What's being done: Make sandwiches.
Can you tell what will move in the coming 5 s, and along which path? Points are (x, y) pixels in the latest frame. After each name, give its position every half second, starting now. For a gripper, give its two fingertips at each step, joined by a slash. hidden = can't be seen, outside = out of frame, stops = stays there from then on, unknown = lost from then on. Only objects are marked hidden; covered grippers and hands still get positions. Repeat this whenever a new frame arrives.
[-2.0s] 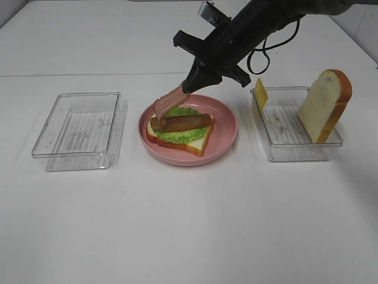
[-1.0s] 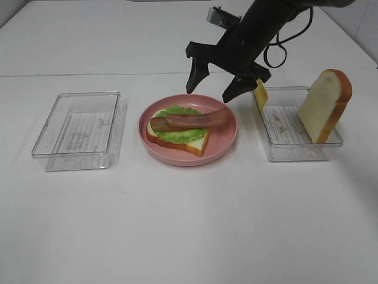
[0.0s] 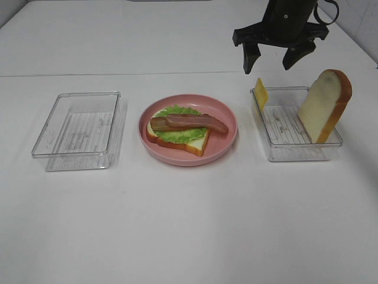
yellow cheese slice: (260, 96) (261, 97) (261, 95) (263, 82) (243, 52) (173, 86) (164, 112) (177, 119) (185, 124) stops
black robot gripper: (247, 74)/(286, 69) (248, 88)/(276, 88) (257, 91)/(264, 91) (261, 73)/(265, 73) (242, 38)/(245, 40) (173, 72)/(176, 74) (167, 103)/(169, 104) (174, 107)/(197, 109) (182, 98)/(220, 99) (246, 56)/(291, 58) (313, 48)/(360, 51)

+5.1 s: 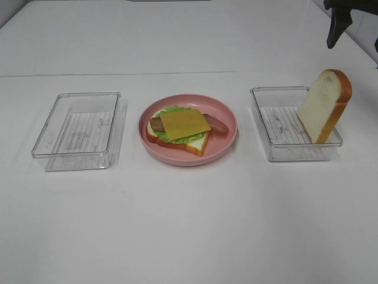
plain white bread slice: (324, 106) (324, 106) (305, 95) (282, 81) (245, 79) (189, 95) (178, 105) (178, 113) (179, 116) (181, 118) (181, 119)
black robot gripper: (330, 48)/(377, 51) (320, 81)/(359, 84) (306, 76)/(335, 78) (290, 60)/(310, 63) (258, 58)/(272, 63) (202, 77)/(215, 84) (187, 86)/(205, 98) (183, 92)/(207, 110) (219, 82)/(257, 92) (266, 68)/(319, 68) (294, 60)/(356, 54)

